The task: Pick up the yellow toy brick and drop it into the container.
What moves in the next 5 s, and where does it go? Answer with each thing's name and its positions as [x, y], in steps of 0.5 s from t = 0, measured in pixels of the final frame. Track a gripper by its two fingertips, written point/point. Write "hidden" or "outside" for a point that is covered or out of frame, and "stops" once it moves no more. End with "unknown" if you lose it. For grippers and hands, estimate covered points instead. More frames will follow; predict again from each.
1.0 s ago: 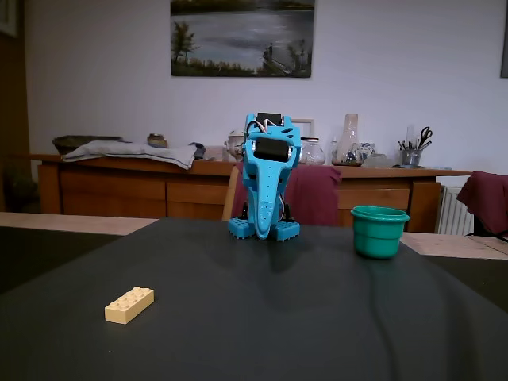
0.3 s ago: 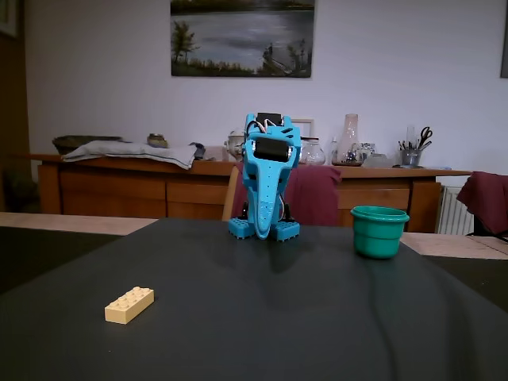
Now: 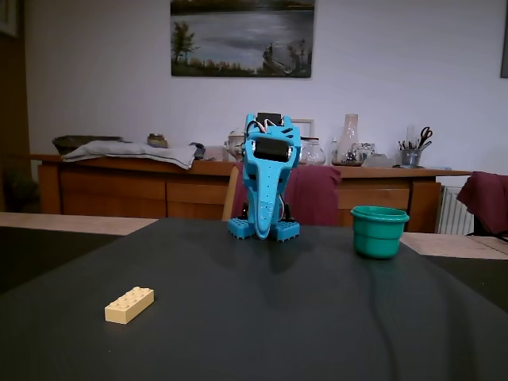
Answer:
yellow toy brick: [129, 306] [129, 306] [129, 306] [129, 306] [129, 306] [129, 306] [129, 306] [129, 306] [129, 306] [151, 284] [188, 248]
gripper: [264, 231]/[264, 231] [264, 231]/[264, 231] [276, 203]/[276, 203] [294, 161]/[294, 161] [183, 181]/[183, 181] [175, 224]/[175, 224] [163, 244]/[191, 247] [136, 240]/[176, 249] [110, 291]/[150, 304] [92, 304]/[130, 318] [94, 303]/[103, 306]

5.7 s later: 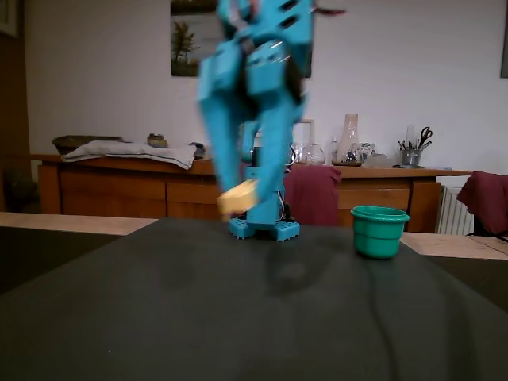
yellow toy brick: [239, 198] [294, 184] [348, 170] [383, 171] [383, 181] hidden hidden hidden hidden hidden hidden
gripper: [239, 202]/[250, 201] [405, 156]/[414, 155] [387, 156]/[394, 155] [375, 175]/[382, 174] [381, 182]/[386, 182] [377, 187]/[383, 187] [325, 72]/[325, 72] [246, 55]/[246, 55] [239, 166]/[239, 166] [236, 231]/[236, 231] [236, 231]/[236, 231]

